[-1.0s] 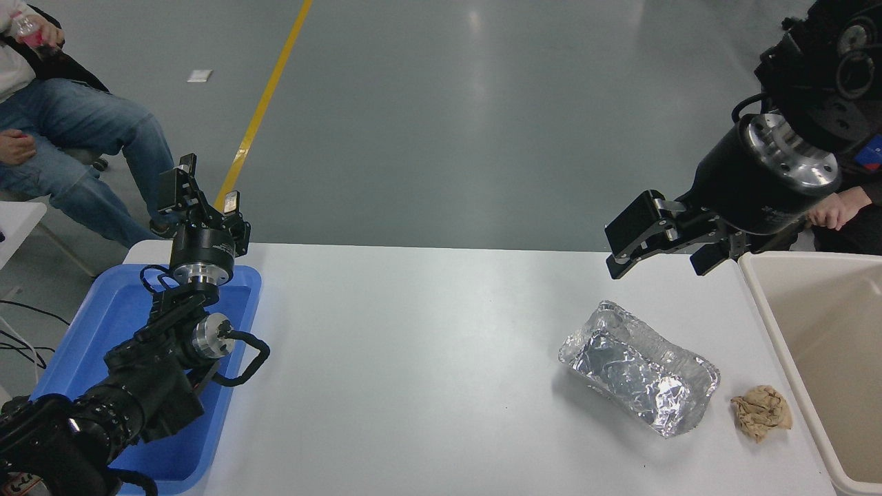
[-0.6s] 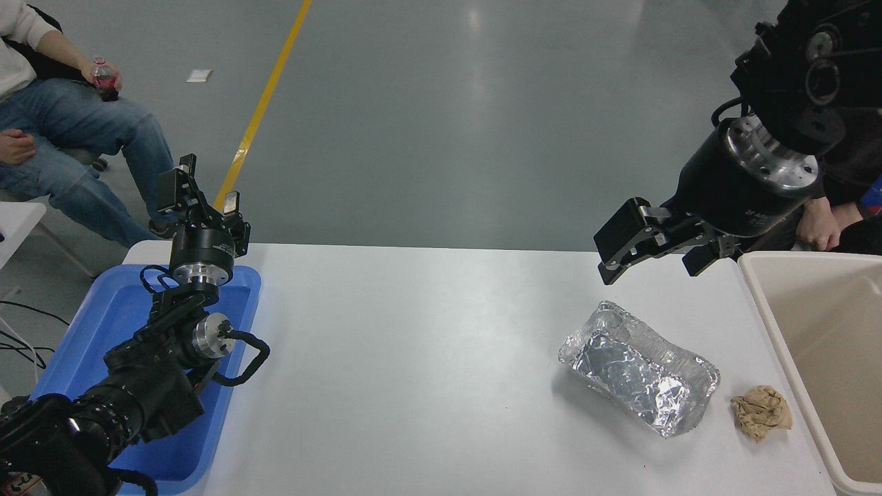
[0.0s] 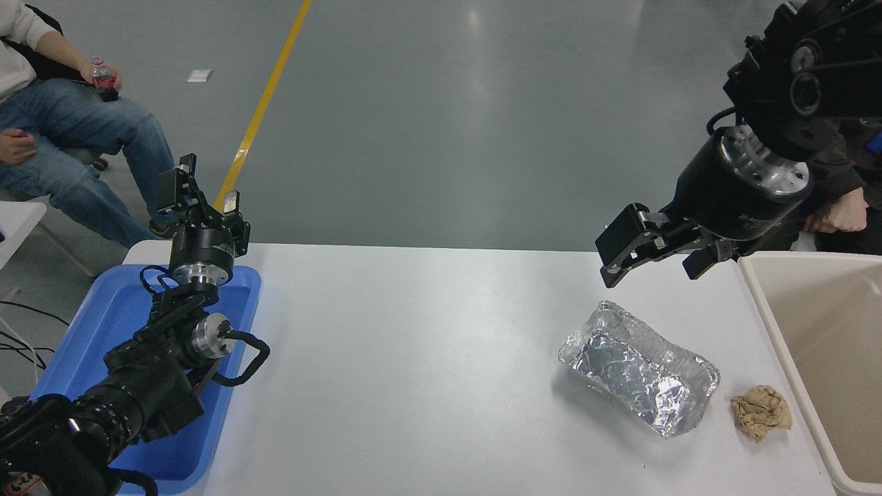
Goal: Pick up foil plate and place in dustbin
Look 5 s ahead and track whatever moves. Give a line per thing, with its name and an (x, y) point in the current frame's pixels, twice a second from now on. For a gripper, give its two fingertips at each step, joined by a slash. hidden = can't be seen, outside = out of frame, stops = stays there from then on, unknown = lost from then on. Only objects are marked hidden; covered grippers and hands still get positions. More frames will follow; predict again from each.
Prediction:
silver foil plate: (638, 368) (638, 368) (638, 368) (638, 368) (638, 368) (638, 368) (638, 368) (626, 359) (656, 340) (719, 290) (747, 262)
robot's right gripper: (613, 277)/(689, 270) (616, 271)/(687, 267) (639, 276)/(700, 260) (646, 300)/(697, 280) (651, 323)/(699, 306) (639, 339)/(687, 325) (631, 339)/(660, 333) (648, 345)/(648, 345) (684, 319)/(684, 319) (742, 266)/(742, 266) (781, 230)/(781, 230)

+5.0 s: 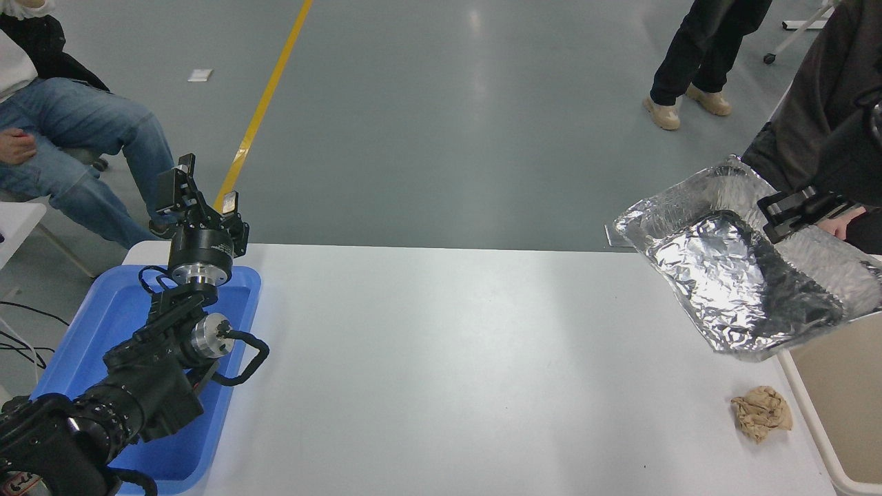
silver foil plate: (746, 262) (799, 270) (859, 284) (870, 316) (860, 357) (848, 379) hidden hidden hidden hidden hidden
robot's right gripper: (780, 230)/(780, 230) (853, 240)/(853, 240) outside outside outside outside (842, 297)/outside (805, 267)/(875, 263) (718, 268)/(783, 267) (639, 281)/(705, 280) (579, 285)/(645, 284)

